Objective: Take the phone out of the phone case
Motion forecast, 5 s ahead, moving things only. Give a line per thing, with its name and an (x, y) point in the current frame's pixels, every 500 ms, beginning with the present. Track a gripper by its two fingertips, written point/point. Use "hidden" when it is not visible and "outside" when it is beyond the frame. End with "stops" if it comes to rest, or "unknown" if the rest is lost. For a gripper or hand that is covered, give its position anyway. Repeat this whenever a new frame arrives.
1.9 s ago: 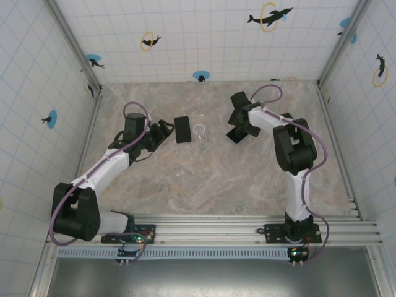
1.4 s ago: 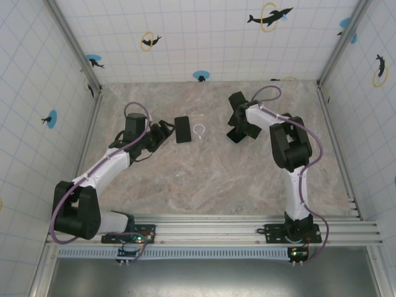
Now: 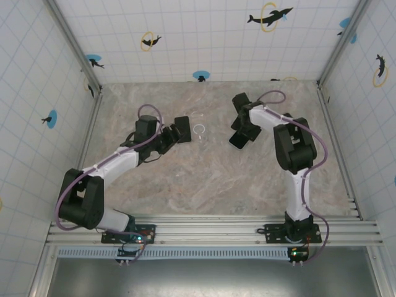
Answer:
black-screened smartphone: (242, 137) (242, 138) (240, 129) (239, 126) (236, 126) (231, 122) (228, 114) (232, 112) (230, 110) (228, 108) (231, 107)
light blue phone case: (242, 137) (242, 138) (240, 129) (239, 126) (236, 126) (231, 122) (228, 114) (232, 112) (230, 110) (228, 108) (231, 107)
robot's left gripper: (175, 142)/(186, 132) (199, 143)/(211, 136) (220, 134)/(230, 131) (230, 128)/(235, 128) (230, 130)/(232, 130) (222, 127)/(224, 127) (218, 122)/(219, 121) (222, 120)/(223, 120) (221, 118)/(224, 115) (218, 118)/(221, 113) (220, 115)/(220, 110)
robot's right gripper: (238, 129)/(251, 137) (238, 131)/(250, 140) (238, 118)/(247, 129) (236, 114)/(244, 126) (233, 115)/(241, 127) (231, 110)/(241, 121) (239, 111)/(243, 117) (240, 106)/(240, 108) (240, 103)/(240, 104) (239, 104)/(239, 105) (244, 106)/(244, 107)

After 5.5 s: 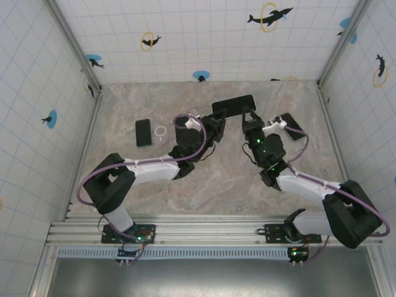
black-screened smartphone: (234, 106) (231, 103) (227, 100) (229, 101) (227, 100) (228, 101) (229, 102) (231, 102) (231, 97) (231, 94) (227, 96)
light blue phone case: (234, 106) (231, 103) (227, 100) (229, 102) (227, 101) (228, 101) (229, 102) (231, 102) (231, 97) (231, 94) (227, 96)
robot's left gripper: (226, 112)/(226, 110) (225, 110)/(225, 109) (218, 100)/(218, 99) (221, 103)/(221, 102) (218, 100)/(218, 99) (219, 102)/(219, 101) (220, 102)/(220, 101) (222, 103)/(222, 102) (226, 87)/(225, 86) (217, 92)/(217, 91) (215, 97)/(216, 96)
robot's right gripper: (245, 108)/(245, 109) (242, 108)/(244, 114) (243, 110)/(244, 114) (241, 110)/(241, 111) (241, 112)/(241, 113) (242, 111)/(241, 113) (242, 114)/(242, 114) (243, 116)/(243, 116) (240, 126)/(240, 126) (239, 124)/(240, 122) (232, 121)/(232, 120)

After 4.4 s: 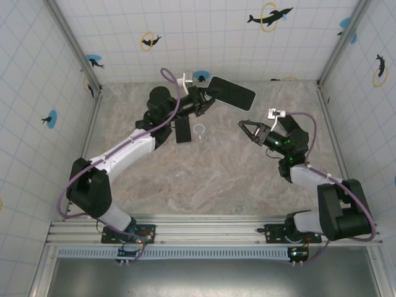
black-screened smartphone: (231, 93) (228, 96) (225, 98) (222, 100) (223, 97) (224, 99) (218, 112) (210, 127) (208, 134) stops
light blue phone case: (231, 93) (228, 96) (225, 98) (222, 100) (223, 98) (224, 99) (218, 112) (210, 126) (208, 133) stops
robot's left gripper: (222, 92)/(222, 91) (215, 96)/(216, 96) (215, 97)/(216, 97) (214, 97)/(215, 97) (215, 93)/(215, 92) (218, 94)/(218, 93) (211, 108)/(212, 109) (204, 124)/(204, 126) (203, 130)/(204, 132) stops
robot's right gripper: (240, 122)/(241, 122) (235, 121)/(235, 120) (232, 121)/(231, 120) (231, 121)/(231, 120) (232, 119)/(232, 118) (232, 119)/(233, 116) (237, 132)/(240, 125) (228, 146)/(229, 138) (220, 150)/(220, 144) (219, 150)/(219, 147) (219, 151)/(219, 147)

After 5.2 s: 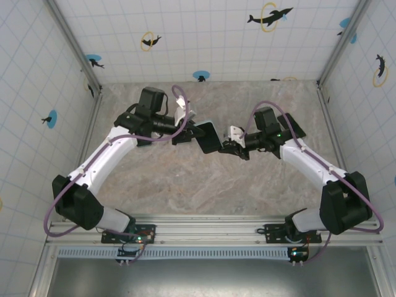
black-screened smartphone: (208, 137) (208, 137) (209, 135) (210, 136) (216, 147) (217, 125) (219, 118) stops
light blue phone case: (208, 137) (208, 136) (209, 134) (210, 136) (216, 147) (217, 125) (219, 118) stops
robot's left gripper: (204, 133)/(204, 134) (205, 134)/(205, 136) (207, 133)/(207, 135) (211, 135)/(211, 136) (212, 141)/(212, 142) (211, 117)/(211, 118) (211, 112)/(212, 111) stops
robot's right gripper: (218, 151)/(218, 148) (218, 152)/(218, 149) (219, 147)/(219, 144) (220, 136)/(221, 134) (227, 117)/(228, 115) (237, 127)/(241, 124) (241, 122)/(243, 121) (243, 122)/(244, 121) (242, 123)/(244, 122) (244, 123)/(245, 123) (241, 125)/(242, 125)

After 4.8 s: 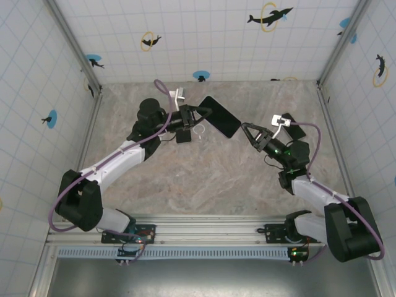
black-screened smartphone: (220, 116) (219, 115) (219, 114) (222, 116) (224, 118) (226, 119) (234, 114) (240, 113) stops
light blue phone case: (220, 117) (219, 116) (219, 115) (222, 117) (224, 118) (226, 120) (234, 116) (240, 114) stops
robot's left gripper: (211, 112)/(211, 111) (211, 111)/(211, 110) (211, 110)/(211, 109) (214, 111)/(215, 111) (217, 112)/(218, 111) (215, 112)/(216, 110) (212, 119)/(215, 112) (227, 132)/(229, 123) (235, 130)/(235, 121) (237, 134)/(237, 125) (238, 132)/(238, 123)
robot's right gripper: (242, 124)/(244, 124) (240, 125)/(241, 125) (240, 126)/(240, 125) (237, 125)/(238, 125) (235, 123)/(235, 123) (235, 125)/(235, 126) (243, 121)/(243, 121) (246, 120)/(246, 121) stops

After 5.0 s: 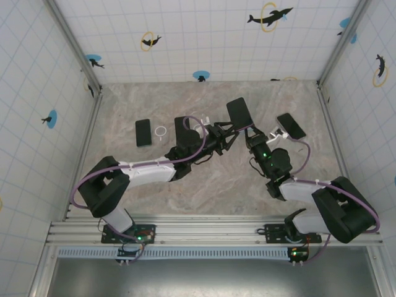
black-screened smartphone: (240, 114) (239, 117) (240, 116) (231, 120) (224, 123) (224, 123) (223, 123) stops
light blue phone case: (240, 116) (239, 119) (240, 119) (248, 118) (254, 117) (252, 120) (250, 123) (248, 125) (245, 125) (242, 125) (240, 124)
robot's left gripper: (238, 132)/(238, 123) (239, 127)/(238, 121) (241, 124)/(241, 123) (240, 127)/(240, 126) (223, 132)/(224, 131) (224, 132)/(224, 132) (223, 132)/(224, 131) (219, 133)/(222, 131) (216, 134)/(221, 131) (213, 131)/(220, 126) (212, 120)/(221, 114)
robot's right gripper: (246, 122)/(246, 123) (244, 126)/(244, 127) (246, 127)/(246, 127) (255, 125)/(255, 126) (259, 125)/(260, 126) (257, 128)/(258, 129) (255, 131)/(255, 132) (253, 133)/(254, 133) (251, 133)/(252, 134) (246, 128)/(247, 129) (242, 128)/(244, 130)

